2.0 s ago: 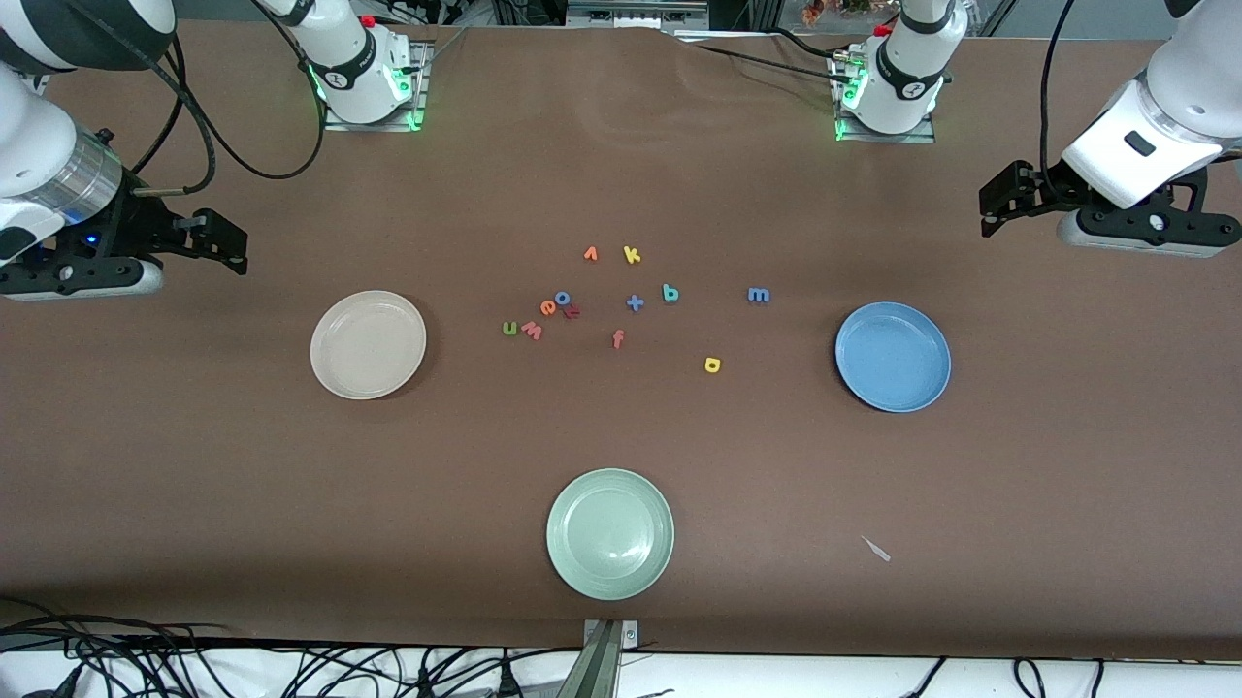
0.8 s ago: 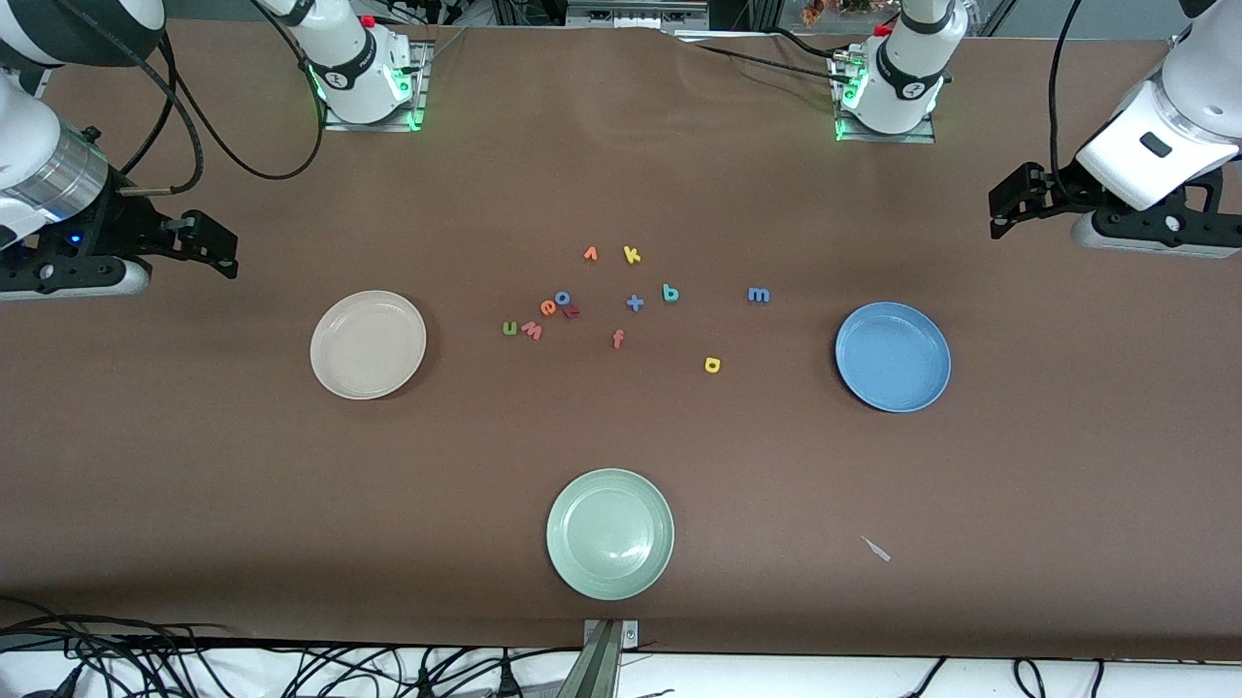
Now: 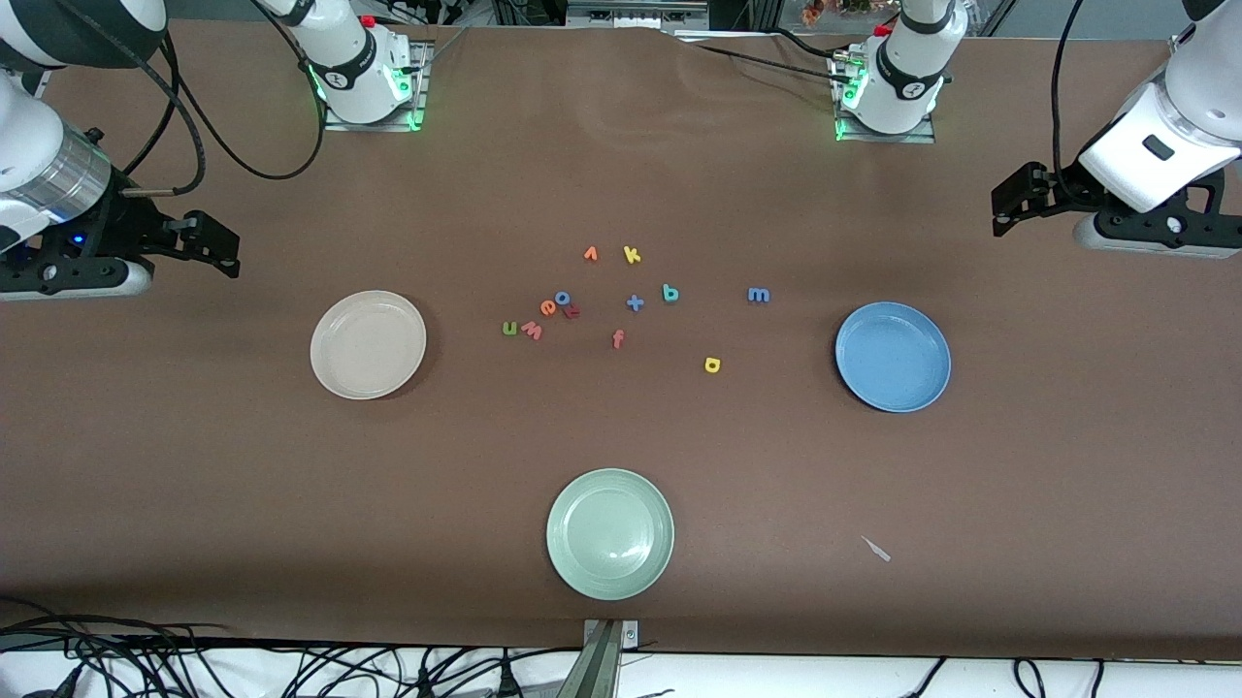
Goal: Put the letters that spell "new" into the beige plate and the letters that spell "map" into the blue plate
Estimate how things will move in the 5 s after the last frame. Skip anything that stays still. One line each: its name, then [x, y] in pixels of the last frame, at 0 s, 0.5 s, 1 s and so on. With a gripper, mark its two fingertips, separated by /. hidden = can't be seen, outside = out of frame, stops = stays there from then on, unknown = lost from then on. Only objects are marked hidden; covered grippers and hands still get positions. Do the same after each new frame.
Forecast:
robot's right gripper: [157, 275]/[234, 271] [156, 273]/[233, 269] [159, 273]/[236, 269] [160, 274]/[237, 270] [161, 275]/[237, 271] [162, 275]/[238, 272] [164, 275]/[240, 271] [164, 275]/[240, 271] [164, 275]/[240, 271] [167, 276]/[243, 273] [229, 281]/[299, 282]

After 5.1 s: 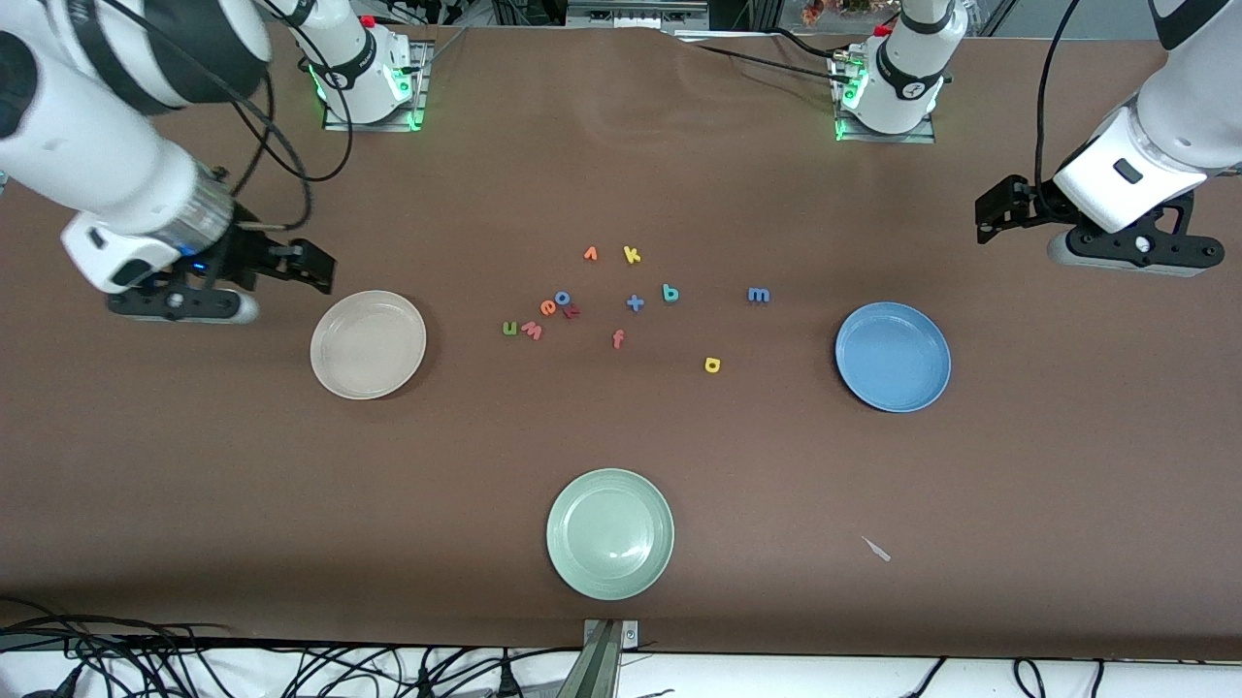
pink letter w: [532, 330] [532, 330] [532, 330] [532, 330] [532, 330] [532, 330] [532, 330] [537, 332] [551, 339] stops
robot's left gripper: [981, 237]/[1059, 245] [937, 254]/[1007, 265] [824, 312]/[886, 320] [730, 333]/[785, 340] [701, 348]/[751, 356] [691, 355]/[731, 361] [702, 359]/[732, 364] [700, 358]/[725, 363] [714, 364]/[729, 367] [806, 362]/[822, 365] [871, 363]/[887, 368]
robot's right gripper: [255, 284]/[324, 287] [388, 311]/[449, 323] [451, 333]/[504, 345] [466, 324]/[516, 333] [473, 319]/[522, 327] [471, 322]/[519, 328] [471, 321]/[517, 327] [472, 321]/[518, 326] [472, 321]/[516, 325] [472, 324]/[512, 328] [486, 328]/[499, 329]

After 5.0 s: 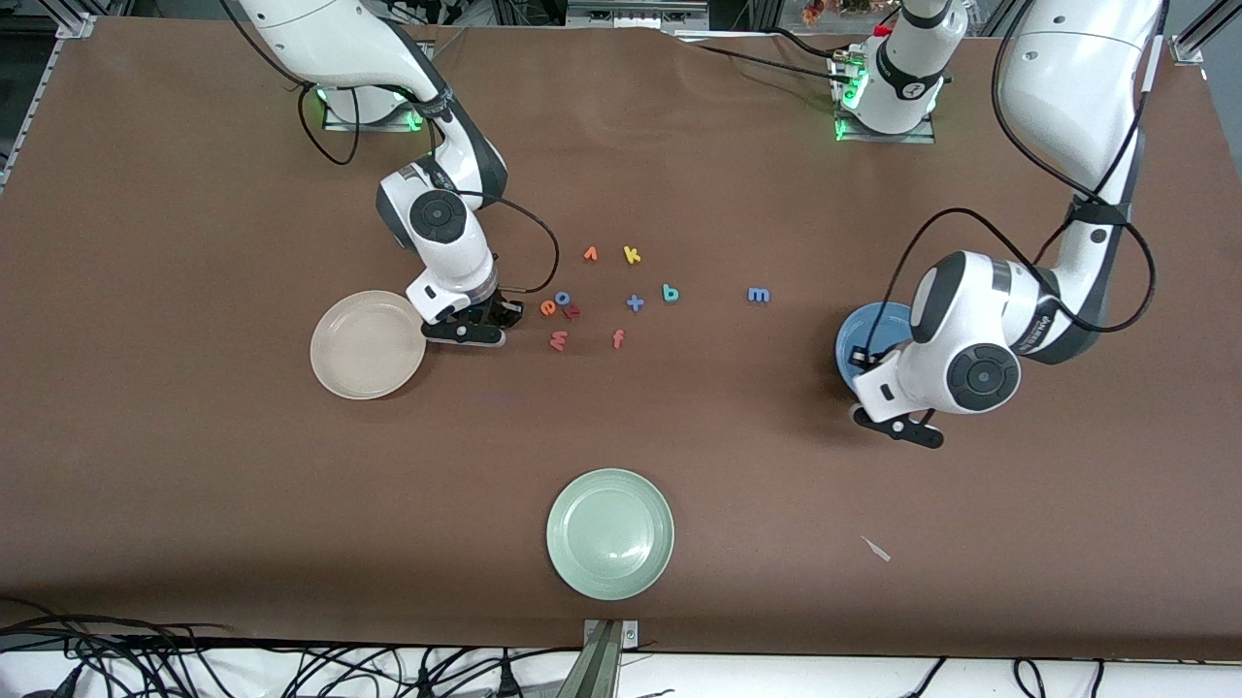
robot's left gripper: [865, 363]/[880, 367] [873, 354]/[888, 359] [861, 344]/[904, 358] [787, 317]/[840, 325] [691, 301]/[742, 297] [657, 302]/[701, 296] [654, 297]/[696, 292] [653, 293]/[690, 289] [665, 295]/[679, 293] [707, 298]/[722, 296] [804, 314]/[821, 314]
robot's right gripper: [485, 328]/[499, 329] [456, 334]/[470, 334] [370, 344]/[385, 343] [379, 339]/[426, 338] [465, 336]/[511, 343] [521, 344]/[561, 359] [543, 339]/[579, 354] [548, 340]/[576, 351] [556, 344]/[569, 349] [536, 350]/[550, 354] [441, 354]/[456, 355]

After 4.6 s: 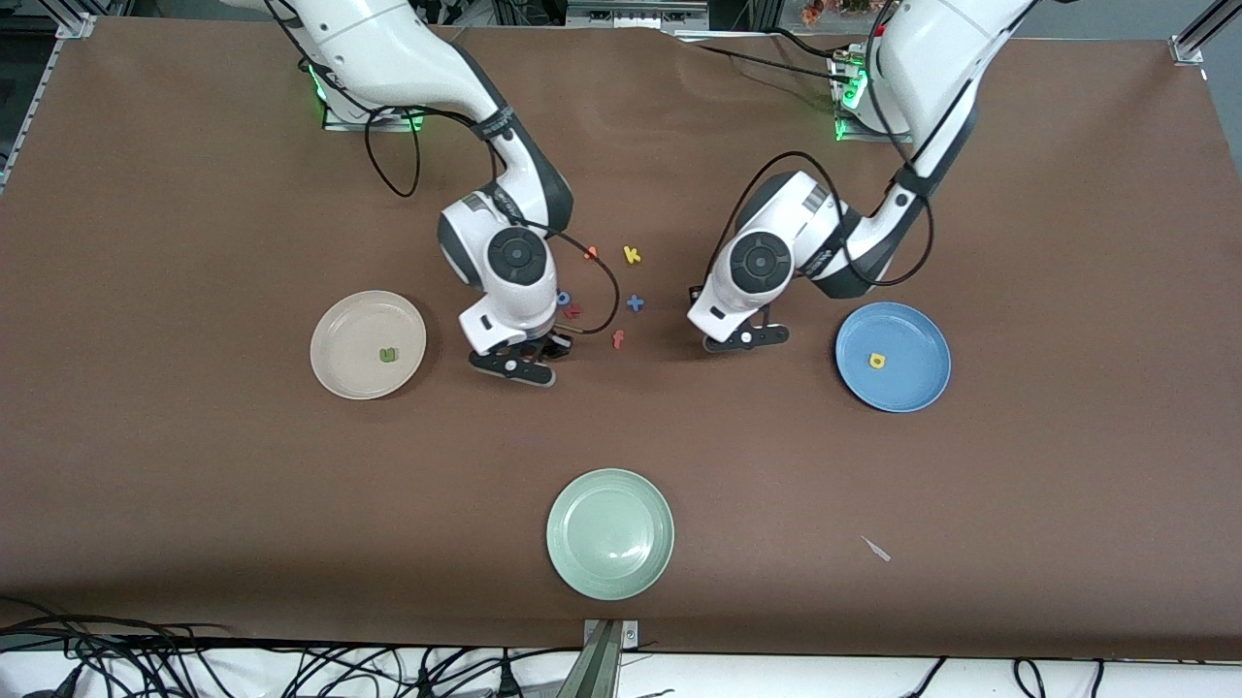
robot's left gripper: [717, 297]/[732, 295] [826, 321]/[843, 321] [897, 329]/[914, 331] [880, 330]/[912, 335] [846, 329]/[899, 323] [796, 318]/[835, 283] [756, 311]/[773, 265] [750, 314]/[761, 270] [749, 310]/[758, 274] [749, 303]/[753, 290] [775, 301]/[779, 288]
robot's right gripper: [524, 352]/[538, 355] [426, 350]/[441, 352] [373, 326]/[395, 327] [435, 306]/[473, 314] [505, 295]/[538, 312] [526, 295]/[555, 314] [535, 302]/[554, 314] [532, 310]/[544, 316] [433, 323]/[449, 327] [353, 314]/[371, 315] [317, 313]/[353, 314]

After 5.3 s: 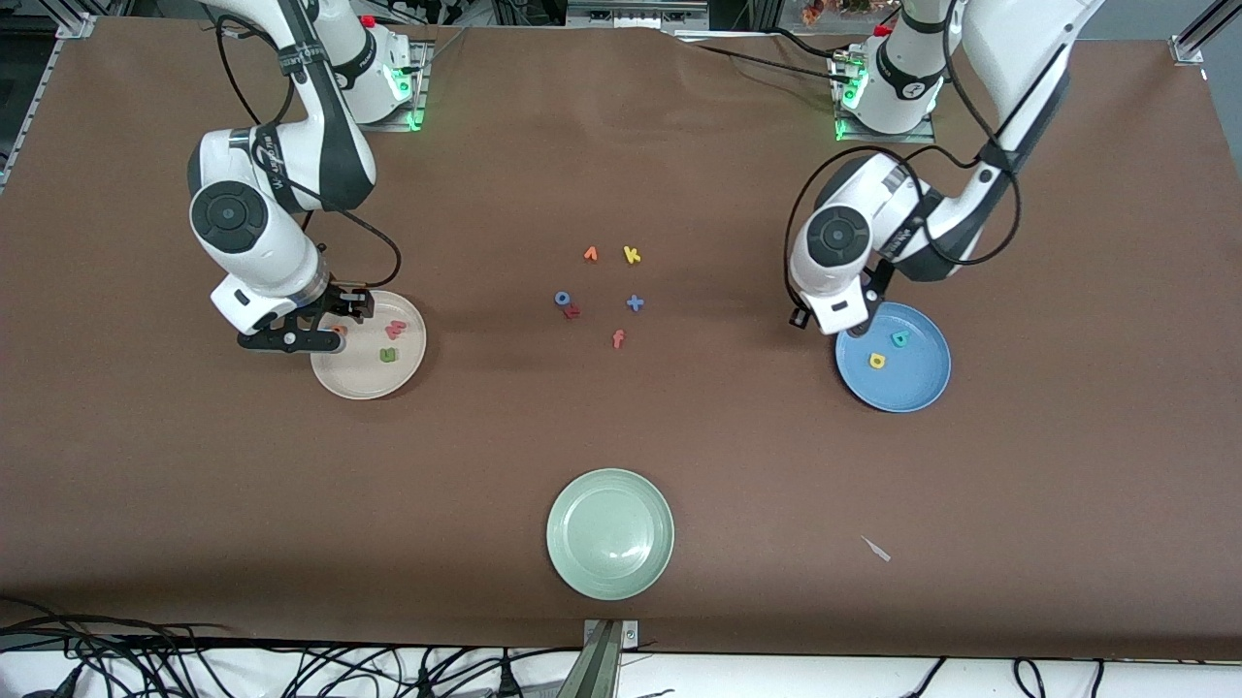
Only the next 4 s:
robot's left gripper: [803, 306]/[809, 293] [863, 329]/[871, 317] [856, 340]/[864, 328] [854, 350]/[872, 321] [858, 360]/[890, 315] [899, 364]/[949, 326] [966, 334]/[1031, 316] [1012, 264]/[1086, 258] [1005, 249]/[1078, 245]
robot's right gripper: [312, 316]/[359, 318] [289, 326]/[348, 326] [197, 299]/[269, 296] [167, 269]/[242, 266] [168, 268]/[243, 265] [179, 270]/[253, 266] [175, 270]/[250, 266] stops

